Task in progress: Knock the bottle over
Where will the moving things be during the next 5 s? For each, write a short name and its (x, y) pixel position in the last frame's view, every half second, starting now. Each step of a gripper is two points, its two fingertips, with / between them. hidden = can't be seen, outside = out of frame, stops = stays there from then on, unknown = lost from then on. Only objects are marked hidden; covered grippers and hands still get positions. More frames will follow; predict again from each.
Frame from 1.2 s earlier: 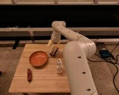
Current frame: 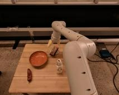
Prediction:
robot's right gripper: (48, 48)/(58, 46) (48, 48)/(58, 46) (48, 48)/(58, 46) (48, 48)/(58, 46) (54, 49)/(64, 47) (58, 52)/(69, 50) (57, 55)/(69, 53) (52, 60)/(64, 58) (47, 61)/(60, 59) (45, 62)/(58, 60) (45, 62)/(57, 60)

